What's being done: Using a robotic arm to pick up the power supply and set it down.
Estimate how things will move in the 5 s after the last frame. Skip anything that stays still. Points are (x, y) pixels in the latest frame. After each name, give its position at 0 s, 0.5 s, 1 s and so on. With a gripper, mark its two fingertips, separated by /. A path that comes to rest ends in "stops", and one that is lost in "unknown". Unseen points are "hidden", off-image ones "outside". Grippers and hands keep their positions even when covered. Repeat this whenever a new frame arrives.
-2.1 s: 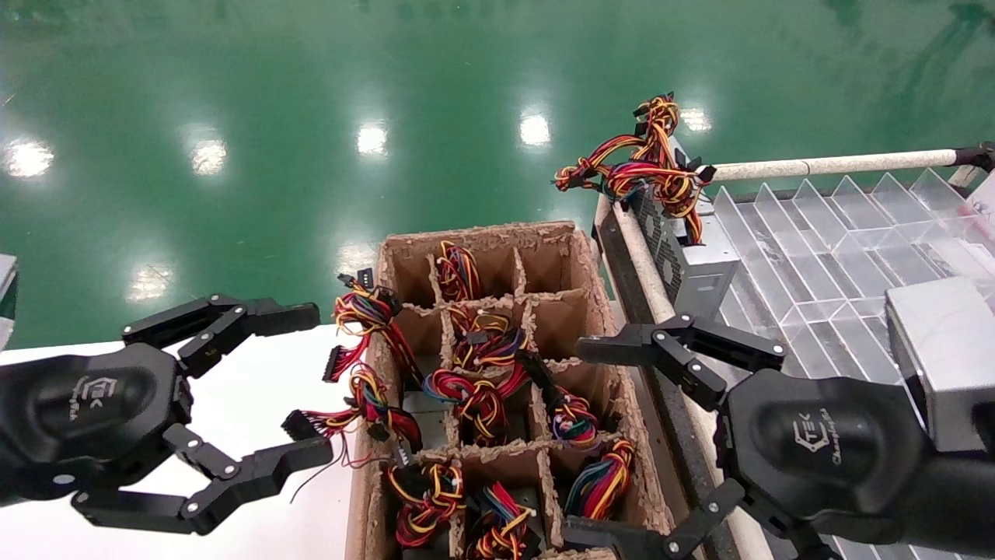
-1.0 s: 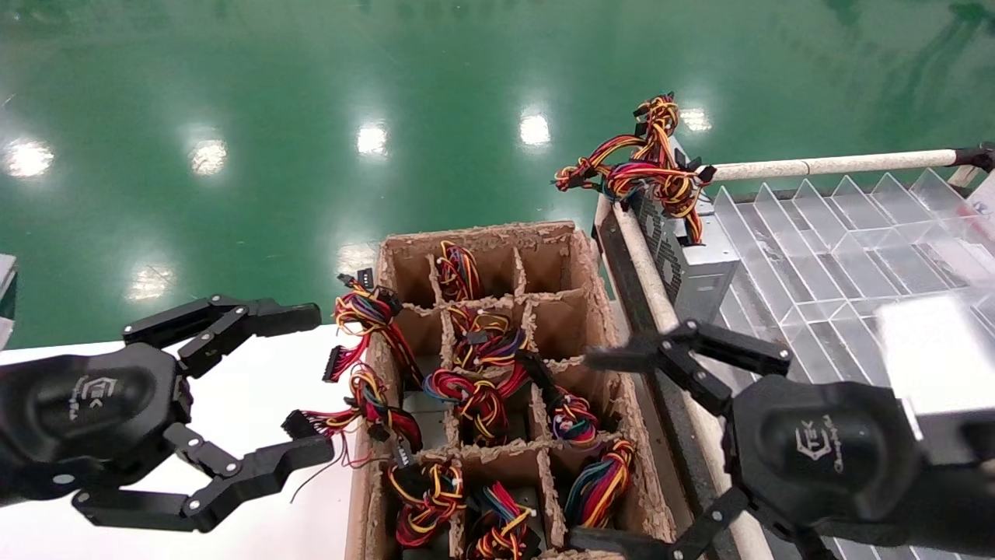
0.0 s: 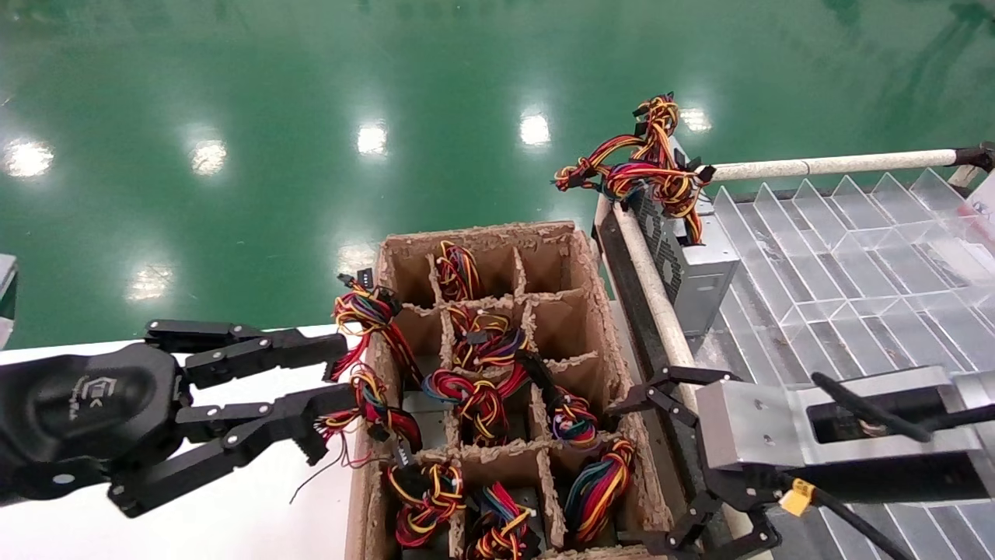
gray power supply with colored cables: (591, 512) (591, 512) (591, 516) (589, 520) (582, 505) (575, 424) (626, 309) (713, 289) (796, 331) (823, 373) (822, 372)
right gripper: (605, 409)/(616, 537) (593, 427)/(604, 519) (591, 457)/(601, 507) (603, 471)/(611, 498) (596, 436)/(604, 471) (643, 263)/(651, 302) (748, 95)/(745, 132) (847, 96)/(840, 128) (934, 177)/(930, 199) (954, 238)/(951, 259) (940, 239)/(935, 259)

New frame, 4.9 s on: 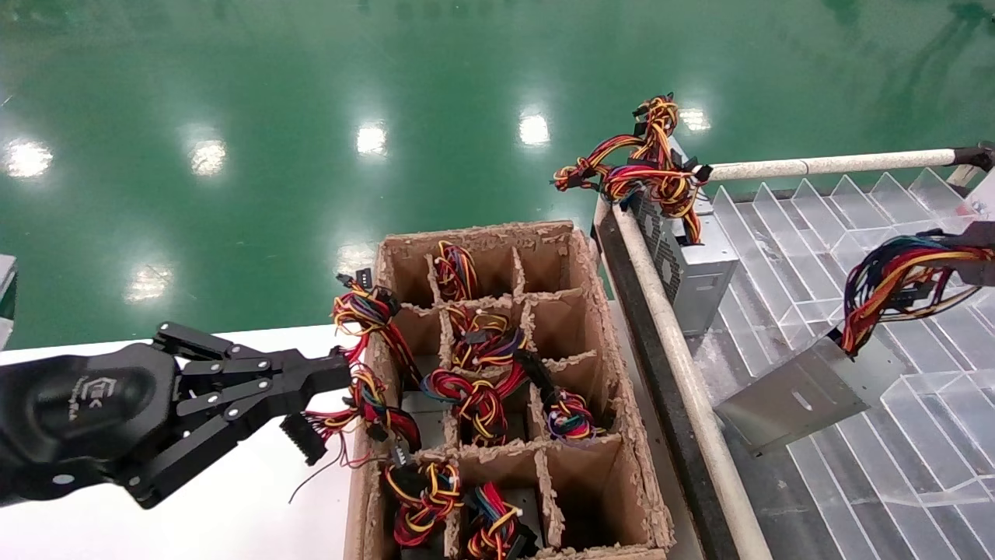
gray power supply with colored cables: (822, 373) (821, 369) (812, 336) (780, 298) (771, 289) (768, 282) (747, 288) (737, 296) (736, 301) (738, 302) (742, 312)
right gripper: (942, 241)/(937, 261) (931, 229)/(927, 250) (934, 196)/(930, 216) (885, 166)/(879, 184) (871, 148)/(865, 167) (855, 143)/(850, 161) (809, 157)/(803, 176) (782, 178)/(776, 197) (760, 199)/(752, 217) (763, 197)/(749, 240) (798, 161)/(770, 244)

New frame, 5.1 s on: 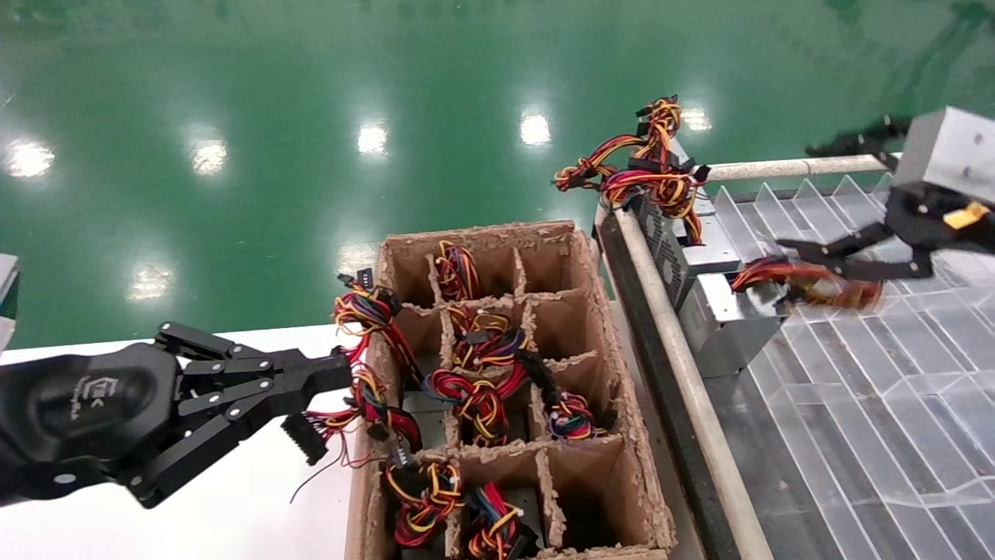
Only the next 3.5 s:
left gripper: (348, 364)/(351, 376) (348, 364)/(351, 376) (348, 363)/(352, 377) (347, 353)/(353, 387) (340, 335)/(351, 412) (332, 327)/(344, 426) (324, 320)/(336, 441) (319, 316)/(331, 450)
right gripper: (807, 151)/(776, 243) (788, 79)/(742, 201) (711, 154)/(672, 276) (651, 222)/(623, 350) (611, 281)/(587, 427) (597, 308)/(577, 468) (584, 335)/(567, 509) (575, 352)/(561, 534)

